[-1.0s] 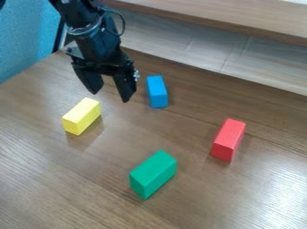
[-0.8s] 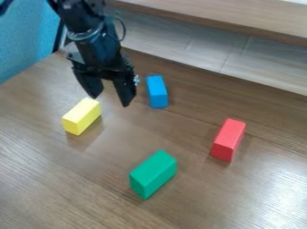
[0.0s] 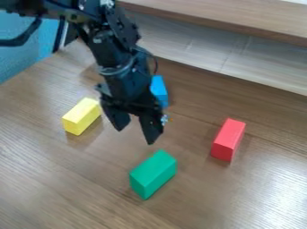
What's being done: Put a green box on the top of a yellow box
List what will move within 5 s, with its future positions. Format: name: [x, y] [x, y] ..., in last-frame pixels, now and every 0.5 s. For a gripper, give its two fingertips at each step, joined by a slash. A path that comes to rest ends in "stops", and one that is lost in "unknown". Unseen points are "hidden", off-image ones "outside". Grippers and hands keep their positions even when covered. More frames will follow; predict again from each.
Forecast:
green block: [153, 174] [153, 174] [153, 174] [145, 168] [122, 145] [98, 121] [74, 98] [74, 101] [74, 104] stops
black robot gripper: [121, 130]/[151, 143] [131, 156]/[161, 176] [128, 169]/[157, 192] [127, 173]/[147, 187] [104, 150]/[125, 161] [82, 128]/[102, 136] [59, 105]/[80, 110] [59, 106]/[84, 110] [59, 106]/[88, 111] [59, 88]/[90, 92] [74, 75]/[105, 79]

